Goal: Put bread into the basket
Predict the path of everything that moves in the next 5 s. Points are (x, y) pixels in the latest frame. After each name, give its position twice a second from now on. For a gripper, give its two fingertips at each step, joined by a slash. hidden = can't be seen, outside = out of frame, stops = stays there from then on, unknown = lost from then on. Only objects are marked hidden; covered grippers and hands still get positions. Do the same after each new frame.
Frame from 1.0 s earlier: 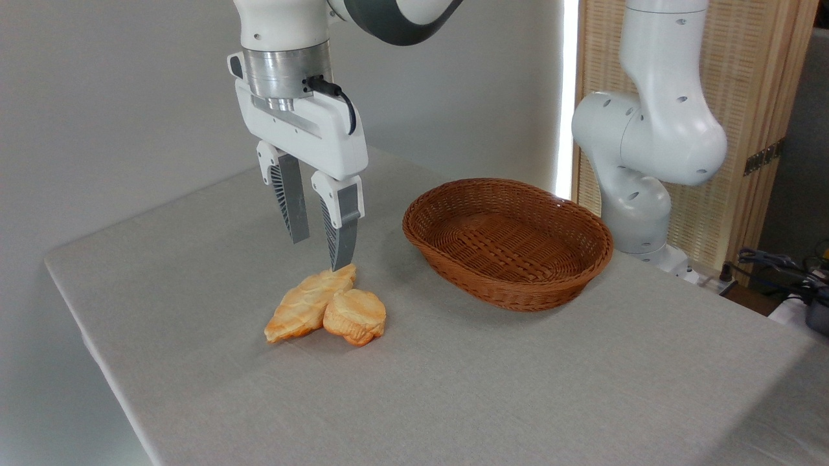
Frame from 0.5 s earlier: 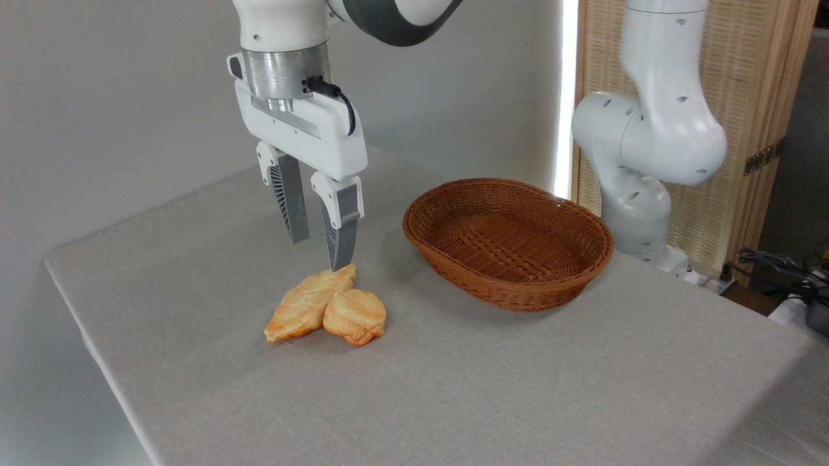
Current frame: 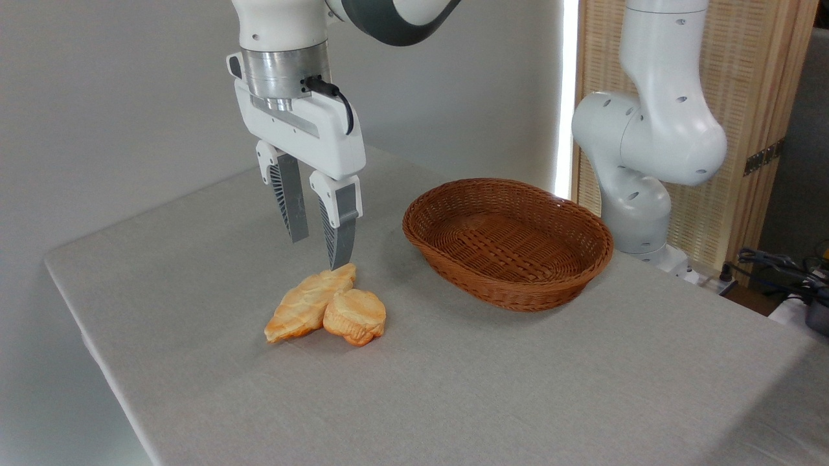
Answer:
round bread roll: (355, 316) (355, 316) (355, 316) (355, 316) (355, 316) (355, 316) (354, 317) (353, 318) (352, 320) (352, 321) (342, 292)
robot gripper: (338, 268)/(299, 241) (337, 267)/(298, 239) (335, 266)/(297, 238) (334, 265)/(297, 237) (346, 268)/(307, 240) (365, 289)/(338, 257) (364, 309)/(345, 275) (359, 329)/(346, 291) (355, 333)/(347, 300) (353, 327)/(346, 303) (346, 295)/(339, 275)

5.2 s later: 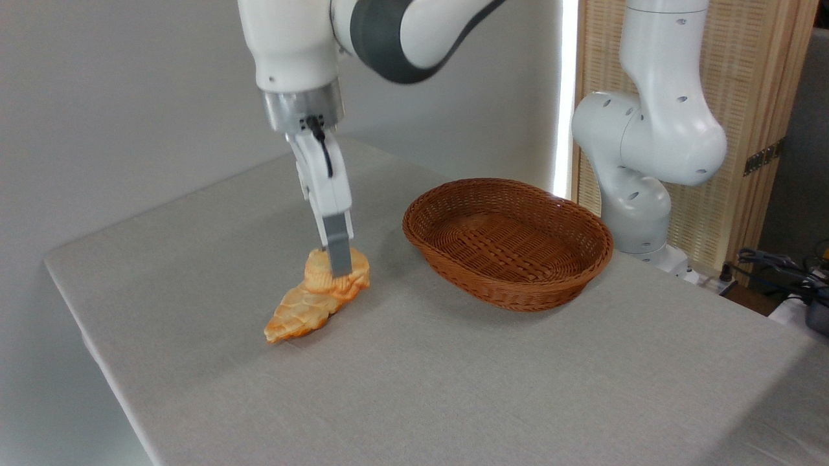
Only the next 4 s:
round bread roll: (337, 273) (361, 234) (407, 190) (443, 199) (451, 212) (457, 236) stops
robot gripper: (342, 274)/(334, 256) (370, 232)/(352, 217) (416, 186)/(398, 177) (451, 198)/(433, 188) (457, 203)/(437, 190) (443, 210)/(420, 189) (372, 228)/(341, 200) (334, 255)/(296, 224) (323, 273)/(282, 242)

